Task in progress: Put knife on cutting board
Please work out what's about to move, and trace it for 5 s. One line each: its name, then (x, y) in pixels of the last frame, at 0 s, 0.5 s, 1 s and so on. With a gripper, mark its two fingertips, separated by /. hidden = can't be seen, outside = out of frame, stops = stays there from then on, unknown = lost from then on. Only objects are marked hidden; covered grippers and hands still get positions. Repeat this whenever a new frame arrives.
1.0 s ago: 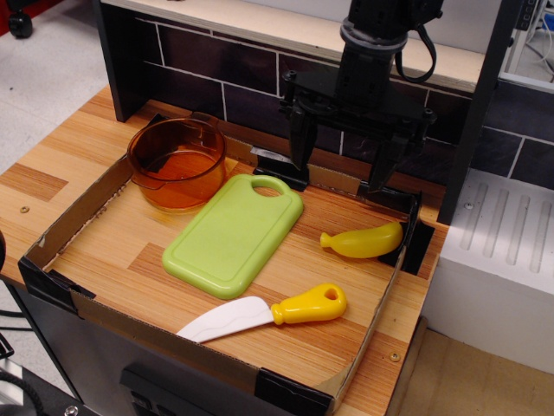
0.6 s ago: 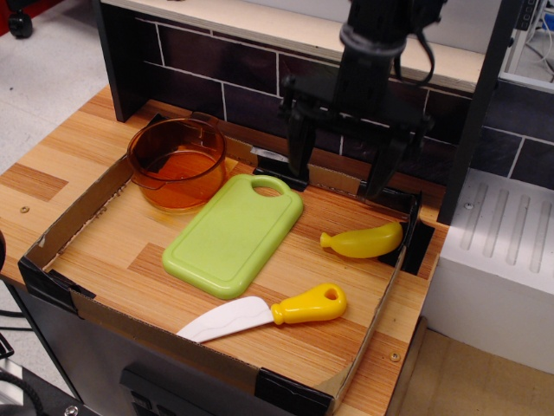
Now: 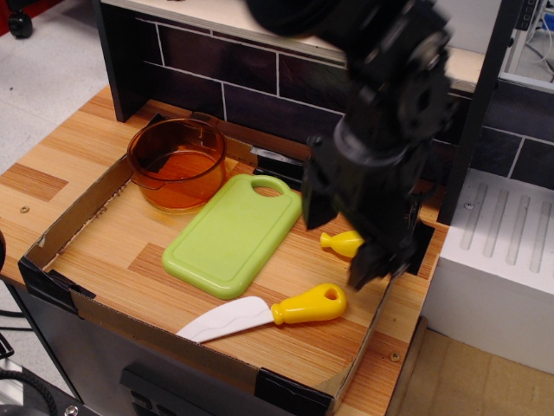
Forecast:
white toy knife with yellow handle: (264, 314) (264, 314) (264, 314) (260, 313) (254, 313) (249, 307) (245, 281) (241, 255) (237, 230) (233, 228) (229, 227)
black robot gripper: (313, 227)/(357, 287) (308, 257)/(340, 319) (299, 266)/(330, 325) (303, 279)/(329, 332) (304, 281)/(326, 325) (303, 277)/(322, 312) (291, 247)/(315, 277) (279, 217)/(308, 242) (267, 187)/(300, 207) (253, 167)/(297, 193) (239, 147)/(293, 179)

